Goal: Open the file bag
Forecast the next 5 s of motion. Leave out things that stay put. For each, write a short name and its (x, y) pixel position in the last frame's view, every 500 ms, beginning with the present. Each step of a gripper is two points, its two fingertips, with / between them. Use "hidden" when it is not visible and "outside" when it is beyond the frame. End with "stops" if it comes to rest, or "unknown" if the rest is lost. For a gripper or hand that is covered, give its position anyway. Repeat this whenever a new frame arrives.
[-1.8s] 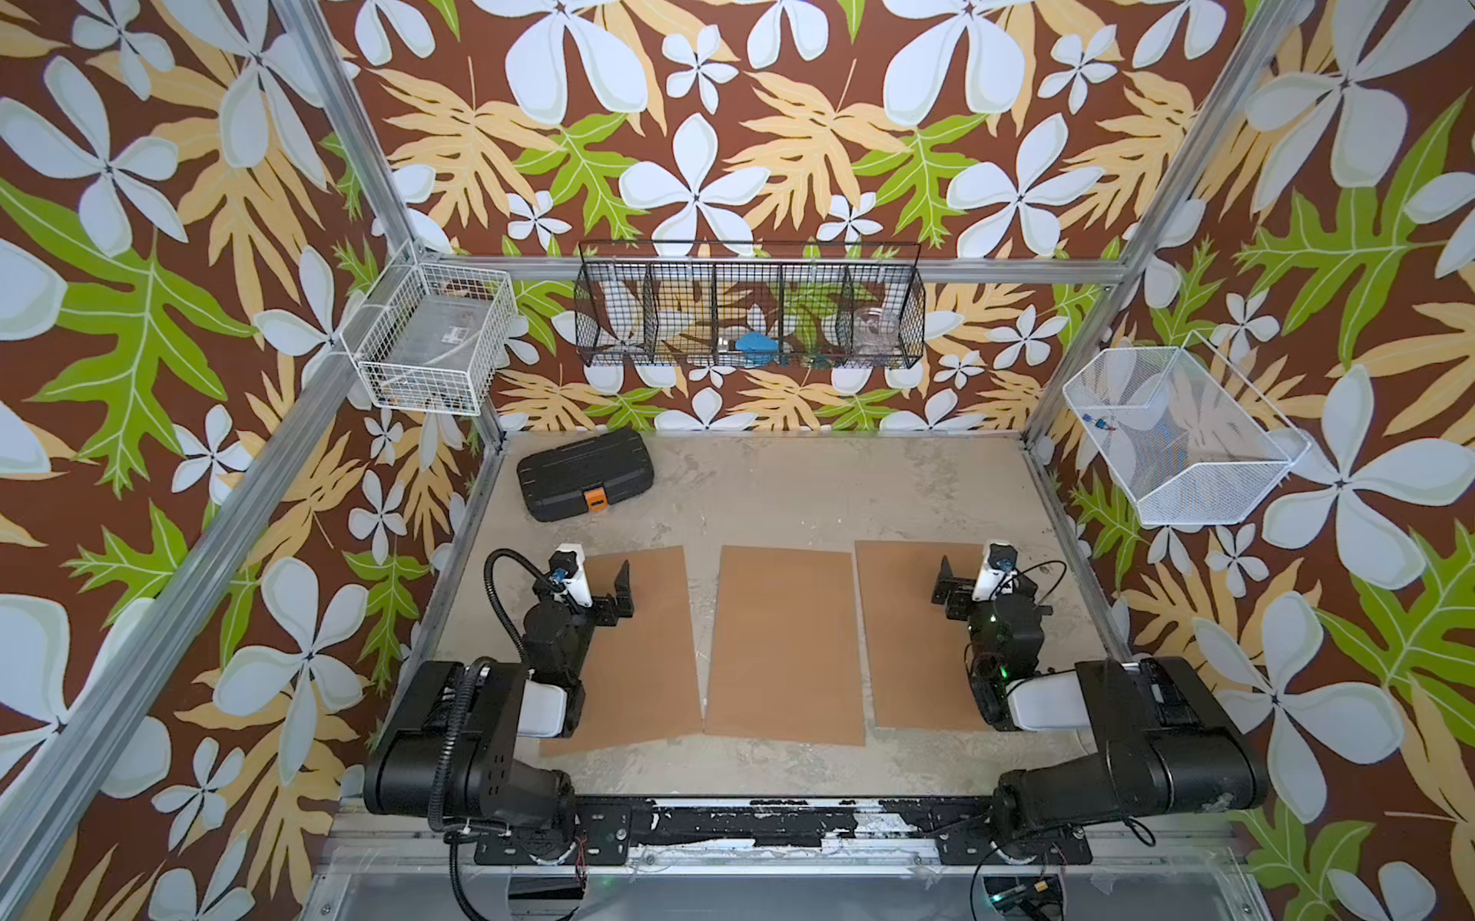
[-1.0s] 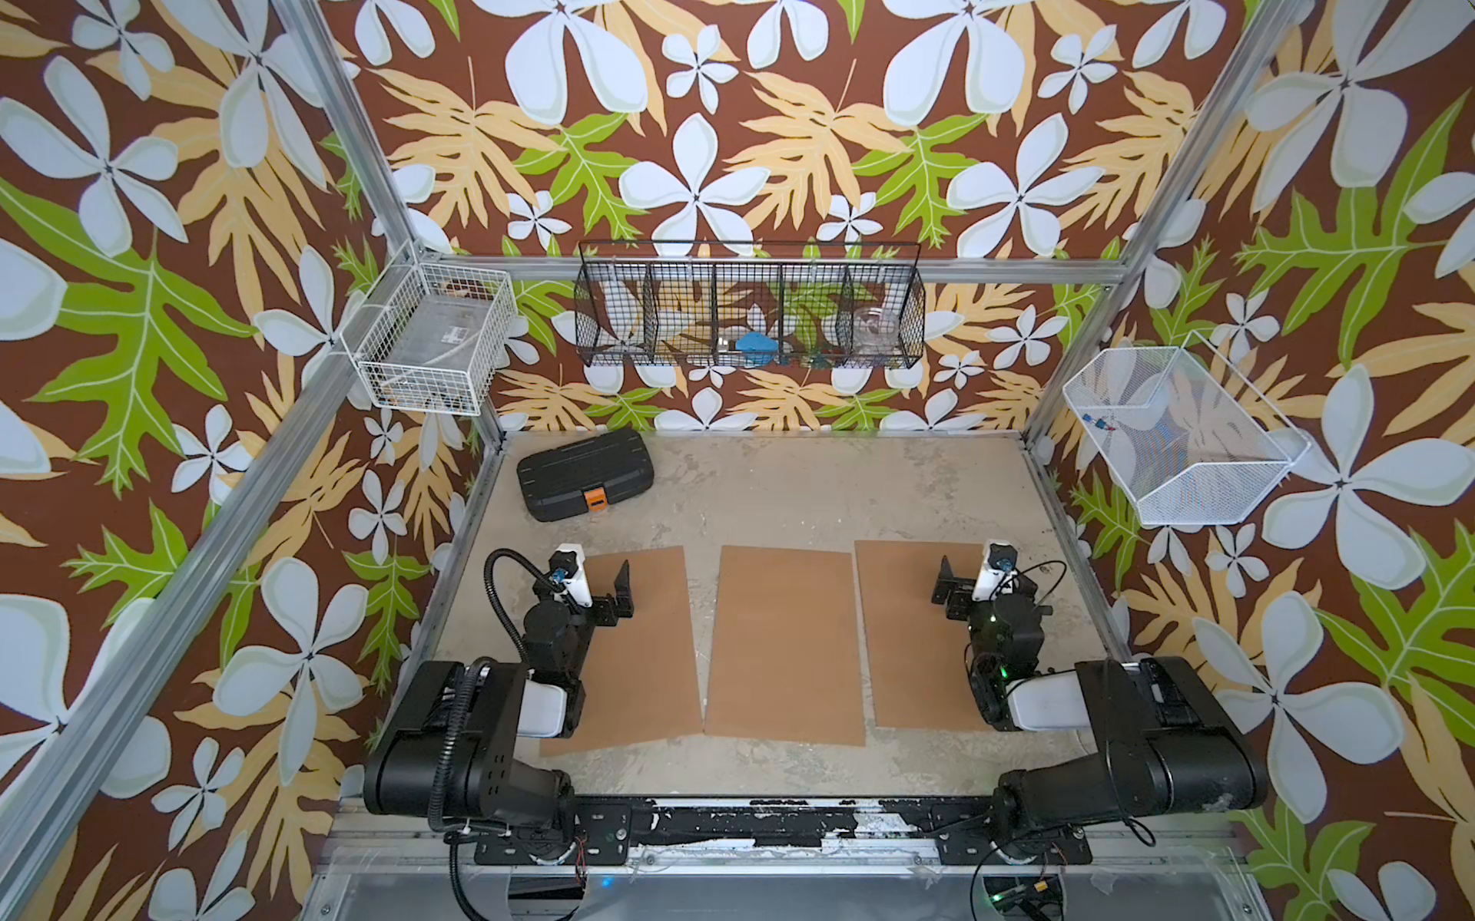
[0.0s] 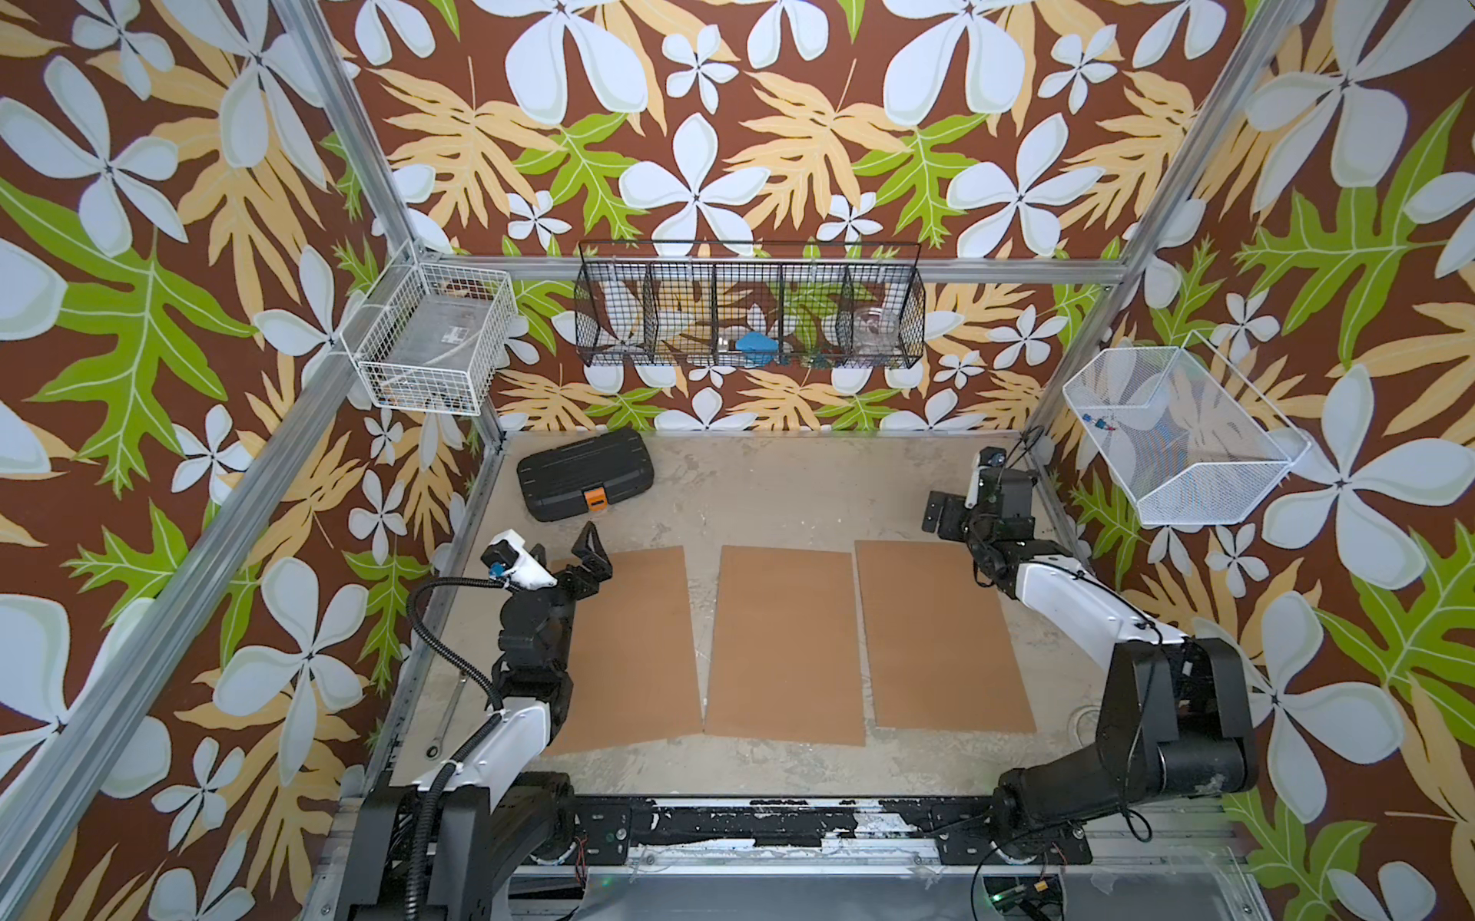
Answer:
robot's left gripper: (541, 547)/(589, 526) (586, 540)/(630, 515) (637, 580)/(685, 562) (692, 583)/(728, 578) (721, 573)/(742, 572) (725, 572)/(737, 571) (728, 578)/(731, 578) stops
robot's right gripper: (933, 500)/(988, 509) (914, 546)/(965, 554) (888, 598)/(930, 605) (870, 658)/(907, 667) (872, 696)/(907, 709) (865, 714)/(898, 727) (859, 728)/(890, 741) (847, 736)/(878, 750) (836, 725)/(862, 741) (833, 707)/(856, 724) (827, 682)/(843, 693)

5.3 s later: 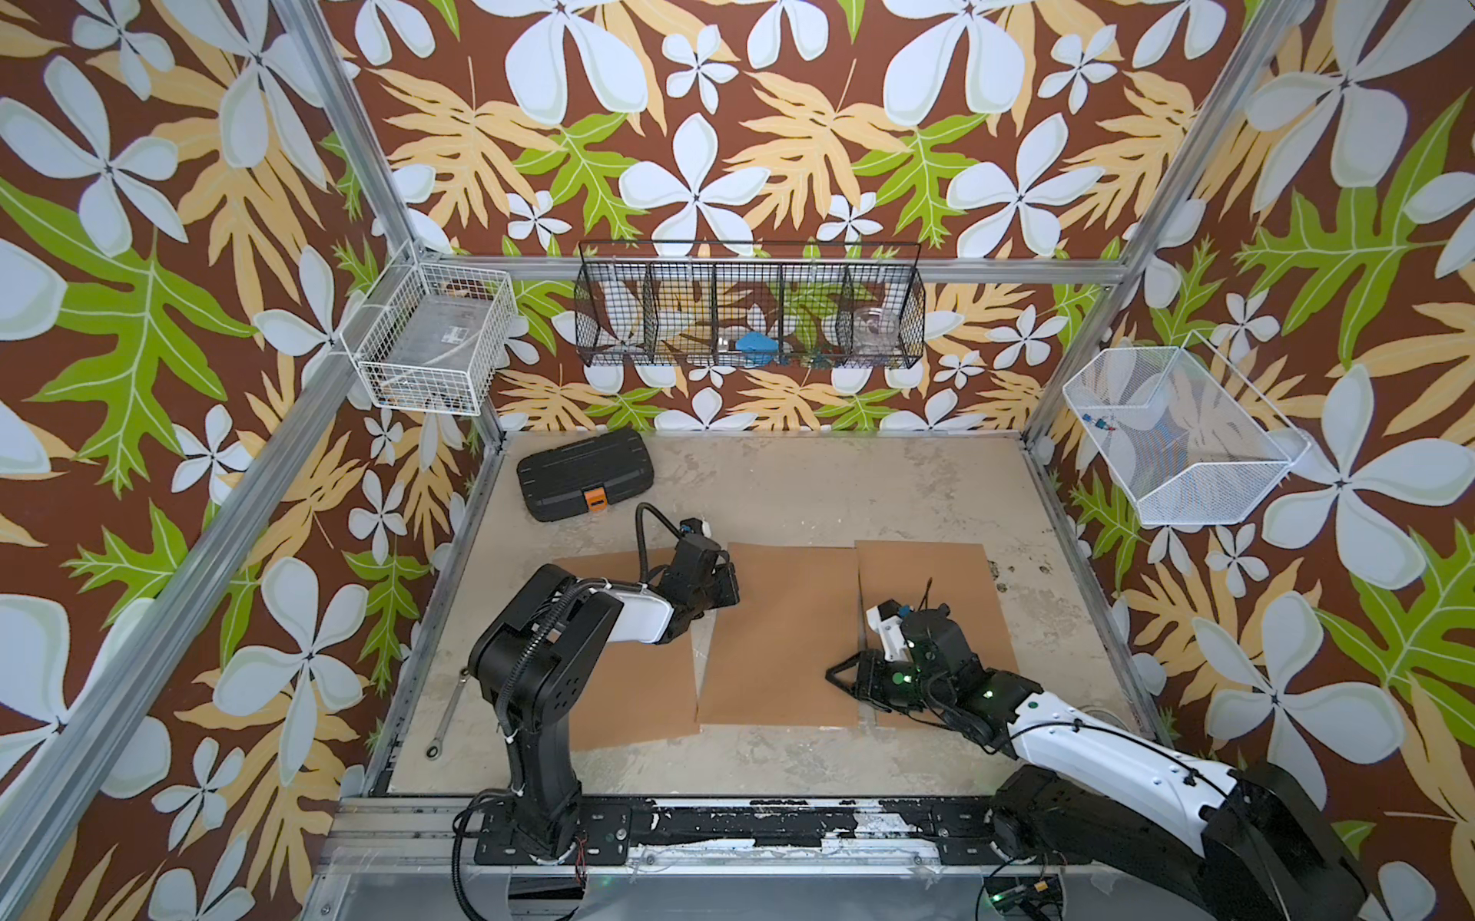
brown paper file bag: (781, 635) (786, 622) (800, 592) (809, 565) (811, 555) (810, 546) (804, 544) (804, 536) (812, 514) (786, 503) (777, 518)
robot's left gripper: (728, 587)/(729, 587) (730, 584)/(737, 582) (747, 518)/(770, 513) (758, 471)/(808, 462) (780, 463)/(834, 459) (778, 462)/(832, 459) (781, 457)/(835, 454) (810, 458)/(813, 457) (806, 439)/(807, 439) (770, 436)/(772, 436) (762, 463)/(763, 464)
robot's right gripper: (827, 676)/(838, 681) (829, 659)/(830, 659) (841, 629)/(842, 629) (843, 604)/(843, 604) (836, 597)/(836, 596) (833, 589)/(834, 589) (827, 587)/(827, 587) (819, 585)/(820, 585) (799, 591)/(825, 580) (809, 600)/(841, 582) (852, 535)/(884, 527)

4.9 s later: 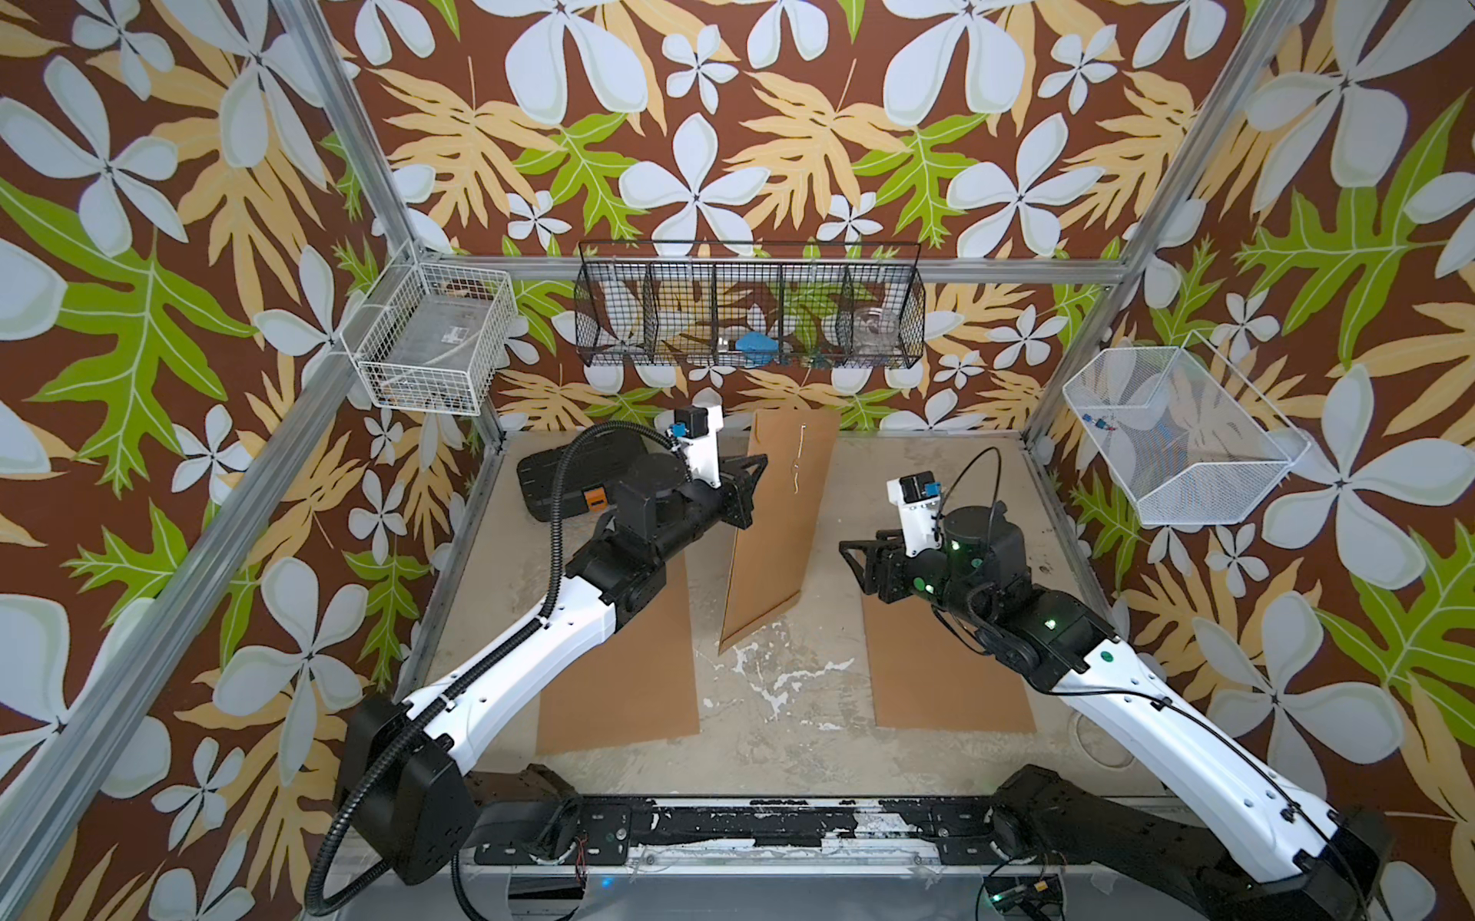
brown paper file bag: (777, 516) (778, 527) (789, 538) (800, 547) (809, 550) (809, 549) (809, 545) (809, 539) (804, 541) (770, 502) (768, 504)
robot's left gripper: (764, 459)/(765, 459) (755, 484)/(757, 485) (761, 502)/(762, 503) (765, 509)/(766, 510) (768, 504)/(769, 505) (757, 494)/(758, 495) (753, 489)/(754, 491) (764, 487)/(770, 494) (766, 497)/(767, 498) (740, 476)/(742, 477) (738, 478)/(739, 479)
robot's right gripper: (841, 545)/(876, 536) (876, 508)/(901, 500) (865, 497)/(881, 483) (865, 501)/(875, 480) (867, 505)/(872, 488) (867, 508)/(870, 498) (866, 505)/(867, 505) (865, 500)/(865, 500) (861, 504)/(863, 497) (882, 499)/(895, 488) (849, 504)/(860, 496)

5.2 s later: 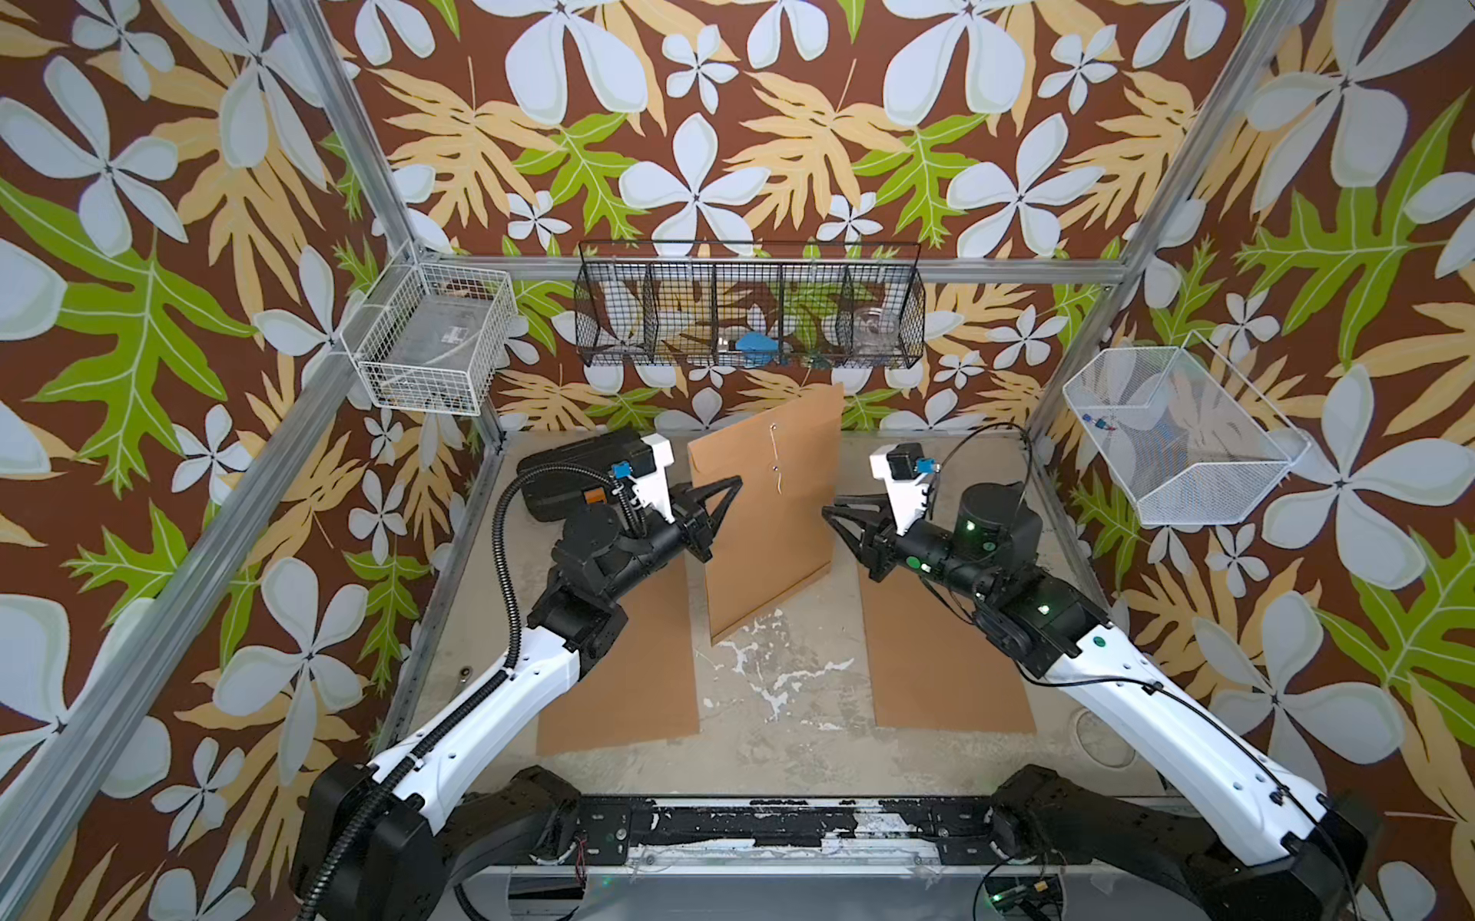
robot's right gripper: (825, 509)/(835, 501) (795, 510)/(804, 502) (786, 506)/(796, 498) (778, 504)/(789, 495) (776, 501)/(785, 494) (782, 494)/(782, 493) (791, 488)/(791, 487) (792, 470)/(792, 469) (784, 474)/(784, 474) (776, 481)/(776, 481) (766, 503)/(767, 502)

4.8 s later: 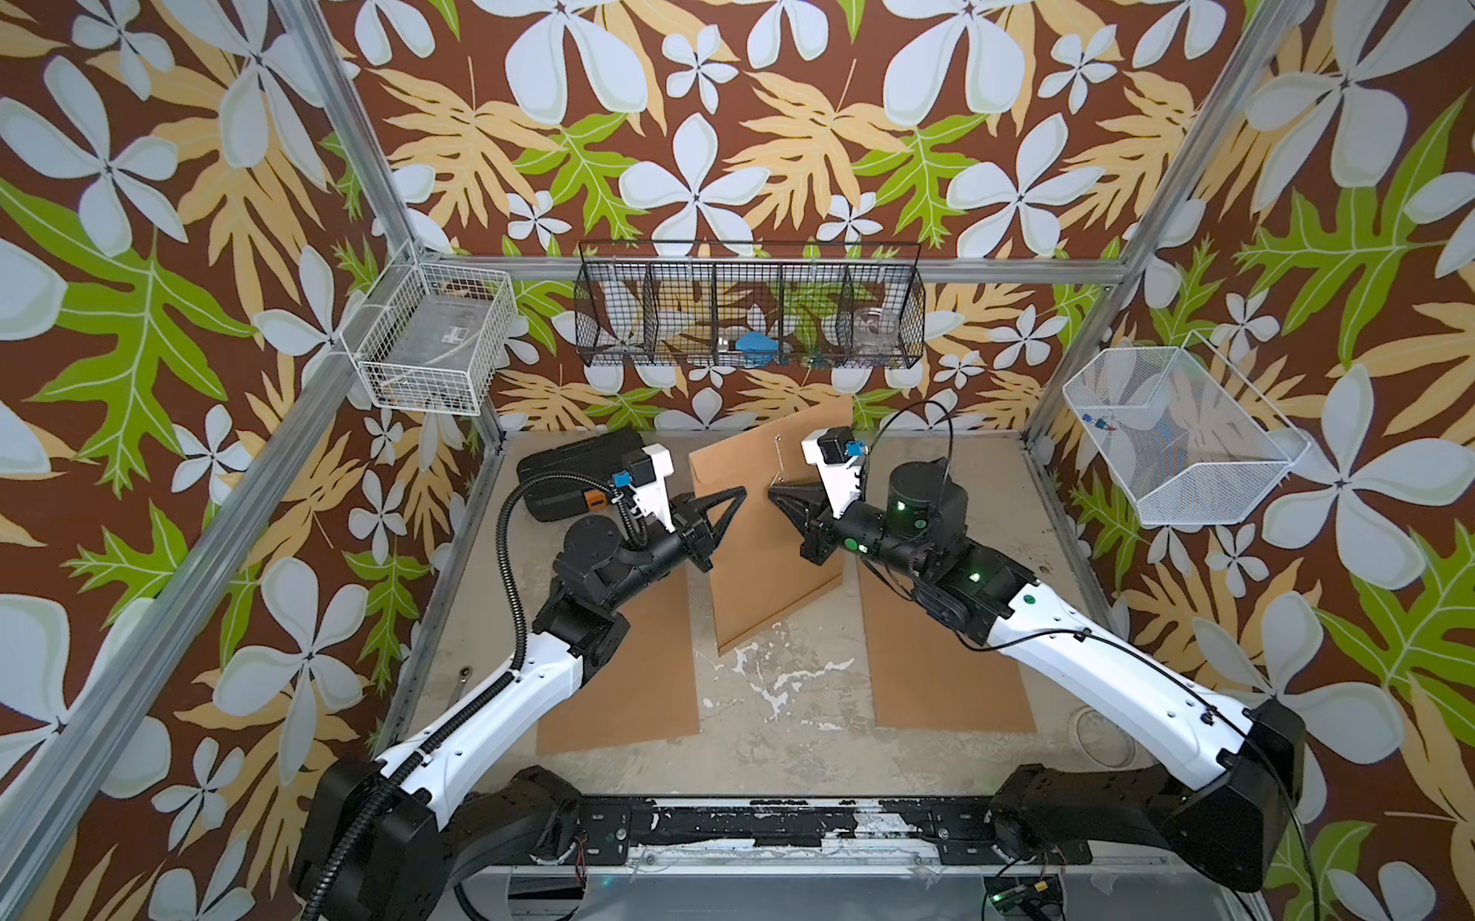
brown paper file bag: (772, 516) (767, 502) (763, 495) (765, 504) (766, 513) (767, 523) (772, 530) (774, 532) (774, 520) (773, 503) (769, 483)
robot's right gripper: (769, 493)/(770, 492) (768, 510)/(768, 509) (781, 509)/(782, 509) (792, 504)/(792, 504) (812, 481)/(813, 480) (803, 459)/(803, 458) (782, 467)/(783, 466) (763, 471)/(764, 470) (754, 477)/(754, 476) (754, 490)/(755, 490) (763, 517)/(763, 517)

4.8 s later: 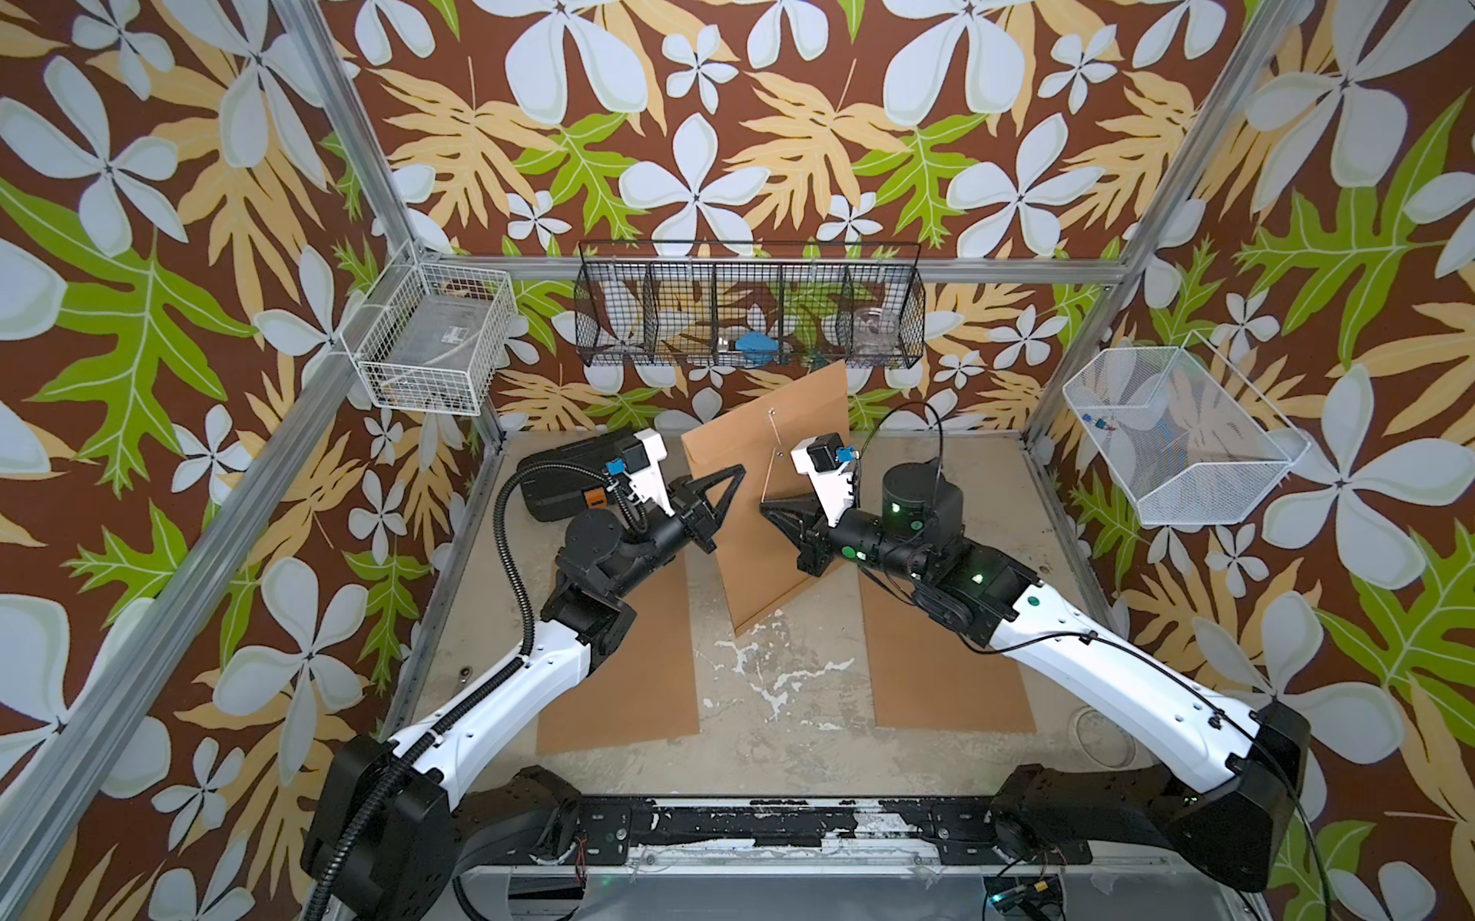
brown paper file bag: (770, 488) (767, 474) (762, 487) (765, 505) (770, 525) (766, 525) (759, 520) (763, 529) (767, 528) (767, 509) (767, 484)
robot's left gripper: (740, 468)/(741, 468) (735, 456)/(736, 457) (731, 468)/(731, 469) (730, 487)/(731, 488) (735, 500)/(736, 500) (735, 506)/(736, 506) (731, 504)/(732, 505) (730, 509)/(731, 509) (737, 506)/(738, 506) (738, 486)/(739, 486) (738, 466)/(739, 466)
robot's right gripper: (761, 508)/(761, 507) (769, 529)/(770, 528) (789, 512)/(790, 512) (819, 465)/(820, 464) (812, 448)/(813, 448) (804, 455)/(804, 455) (826, 445)/(826, 445) (820, 424)/(820, 424) (771, 455)/(772, 455) (753, 481)/(753, 481) (767, 525)/(767, 524)

